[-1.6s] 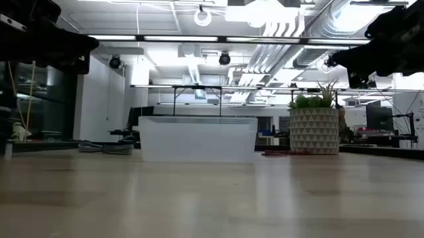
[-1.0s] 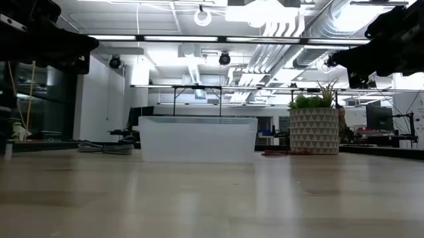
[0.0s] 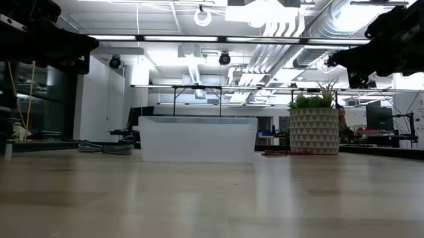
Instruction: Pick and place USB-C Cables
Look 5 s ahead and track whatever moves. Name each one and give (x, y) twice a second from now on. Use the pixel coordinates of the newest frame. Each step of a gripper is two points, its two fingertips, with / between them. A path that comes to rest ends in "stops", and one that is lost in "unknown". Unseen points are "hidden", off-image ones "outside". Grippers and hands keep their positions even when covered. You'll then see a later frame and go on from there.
robot's right gripper: (333, 60)/(333, 60) (333, 60)/(333, 60) (333, 60)/(333, 60) (333, 60)/(333, 60) (333, 60)/(333, 60) (333, 60)/(333, 60) (333, 60)/(333, 60) (333, 60)/(333, 60) (333, 60)/(333, 60) (333, 30)/(333, 30) (321, 15)/(319, 23)

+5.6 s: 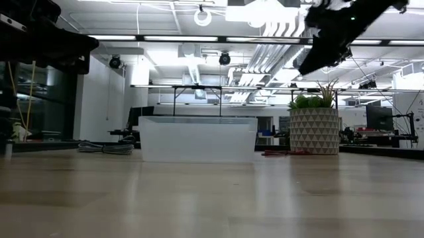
red bundled USB-C cable: (286, 153) (286, 153) (286, 153) (287, 152) (289, 152) (286, 146) (267, 113) (248, 80) (223, 74) (208, 107) (207, 129)
robot's right gripper: (300, 73)/(302, 75) (294, 115)/(292, 114) (290, 152)/(285, 149) (291, 158)/(286, 155) (289, 158)/(289, 158) (293, 149)/(293, 149) (290, 117)/(290, 117) (266, 91)/(266, 91) (216, 65)/(216, 65) (208, 112)/(208, 112) (210, 135)/(210, 135)

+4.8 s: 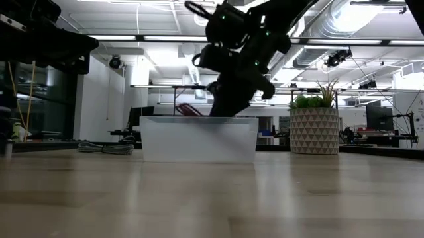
red bundled USB-C cable: (207, 126) (209, 135) (197, 155) stops
robot's left gripper: (98, 44)/(98, 44) (98, 44)/(98, 44) (98, 44)/(98, 44) (98, 44)/(98, 44) (98, 44)/(98, 44) (98, 44)/(98, 44) (101, 22)/(101, 21) (136, 63)/(138, 62) (116, 124)/(108, 126) (109, 149)/(98, 152) (107, 152)/(99, 154)
robot's right gripper: (210, 127)/(210, 127) (210, 135)/(209, 135) (209, 135)/(206, 133) (253, 103)/(245, 107) (267, 73)/(262, 79) (272, 3)/(268, 13) (272, 6)/(268, 16) (271, 7)/(267, 17) (271, 12)/(267, 21) (271, 14)/(266, 24) (270, 16)/(266, 26)

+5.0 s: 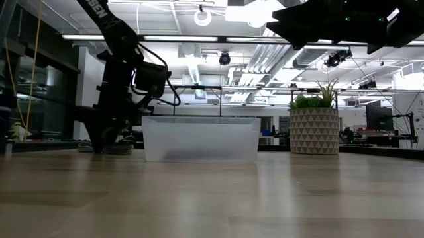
gray bundled USB-C cable: (105, 148) (103, 147) (143, 97) (183, 46) (214, 41) (218, 79) (219, 108) (213, 124) (210, 131) (209, 134) (207, 138)
robot's left gripper: (107, 152)/(99, 154) (103, 152)/(103, 152) (128, 100)/(128, 100) (179, 43)/(179, 43) (213, 48)/(213, 48) (216, 86)/(216, 86) (213, 116)/(213, 116) (205, 131)/(205, 131) (204, 138)/(204, 138) stops
robot's right gripper: (270, 16)/(266, 26) (270, 16)/(266, 26) (270, 16)/(266, 26) (270, 16)/(266, 25) (270, 19)/(266, 28) (270, 20)/(266, 30) (270, 22)/(266, 31) (270, 25)/(266, 33) (270, 25)/(266, 33) (278, 71)/(279, 73) (284, 66)/(287, 67)

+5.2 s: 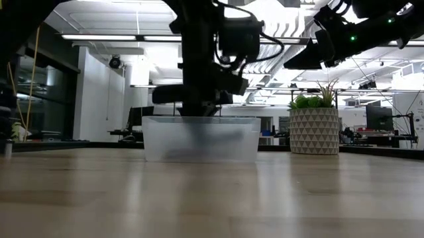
gray bundled USB-C cable: (206, 139) (204, 145) (204, 147) (204, 149) stops
robot's left gripper: (201, 144)/(201, 144) (201, 146)/(201, 146) (202, 146)/(200, 147) (196, 143)/(187, 147) (205, 86)/(198, 90) (195, 8)/(196, 3) (160, 18)/(161, 12) (153, 24)/(154, 16) (153, 24)/(154, 16) stops

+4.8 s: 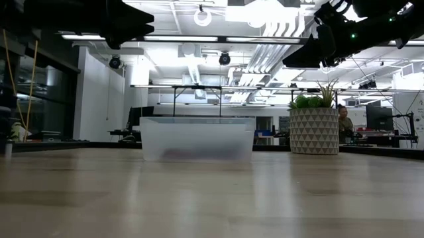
robot's right gripper: (283, 62)/(286, 65) (283, 62)/(286, 65) (291, 62)/(293, 74) outside outside outside outside outside outside outside outside

